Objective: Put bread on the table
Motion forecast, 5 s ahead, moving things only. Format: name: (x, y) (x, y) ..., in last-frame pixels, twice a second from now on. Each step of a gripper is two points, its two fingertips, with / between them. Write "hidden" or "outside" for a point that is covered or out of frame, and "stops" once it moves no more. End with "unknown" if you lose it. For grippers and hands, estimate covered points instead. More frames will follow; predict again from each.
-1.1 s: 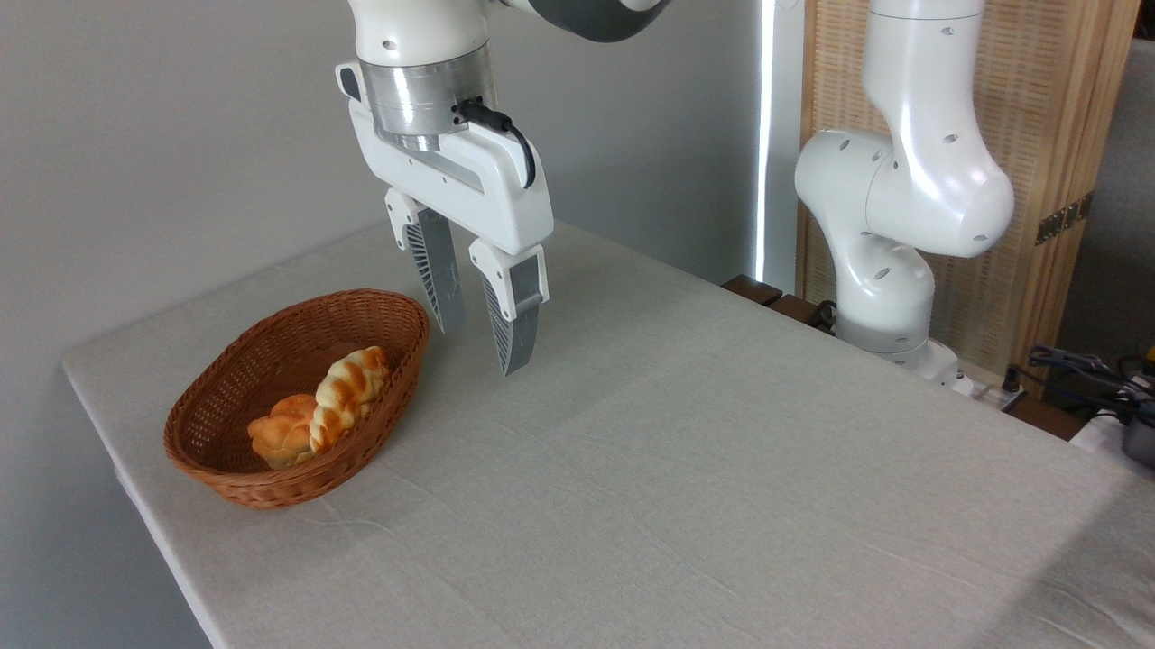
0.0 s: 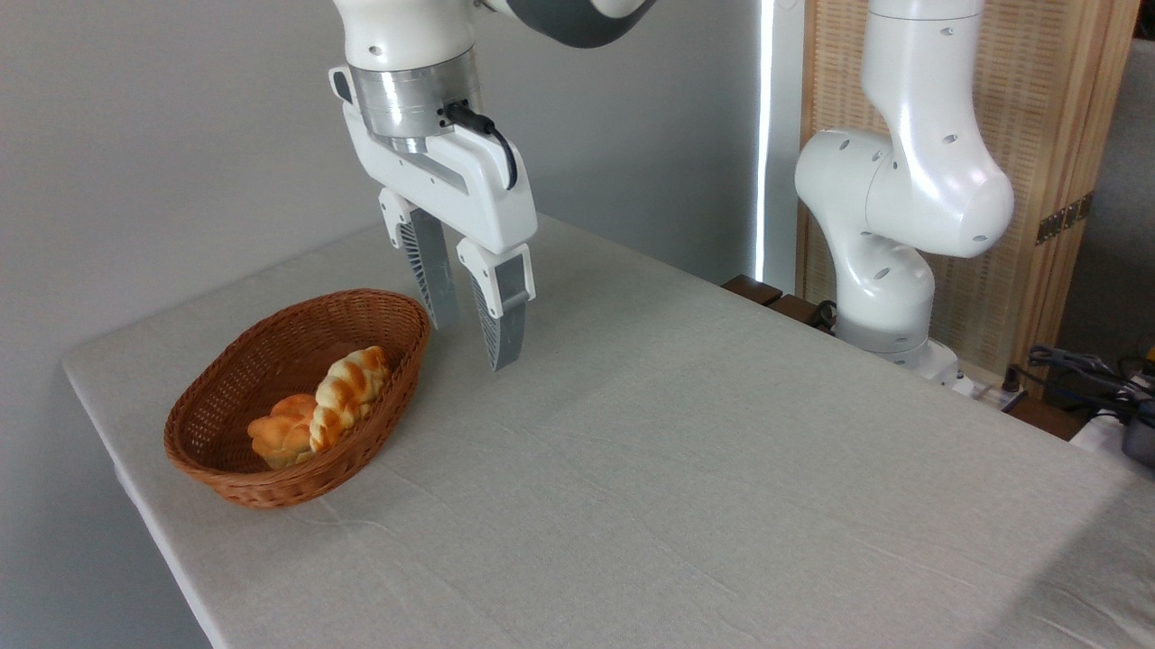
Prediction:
braided golden bread: (348, 395) (348, 395) (348, 395) (349, 397) (346, 402) (352, 398) (368, 387) (383, 377) (416, 406) (452, 446) (489, 485)
robot gripper: (442, 330)/(500, 370) (341, 346)/(402, 382) (289, 375)/(354, 409) (294, 381)/(357, 416) (308, 389)/(347, 410) (324, 385)/(348, 398) (337, 372)/(363, 386) (351, 360)/(378, 374) (372, 362)/(407, 385) (396, 367)/(439, 403) (419, 373)/(471, 420)

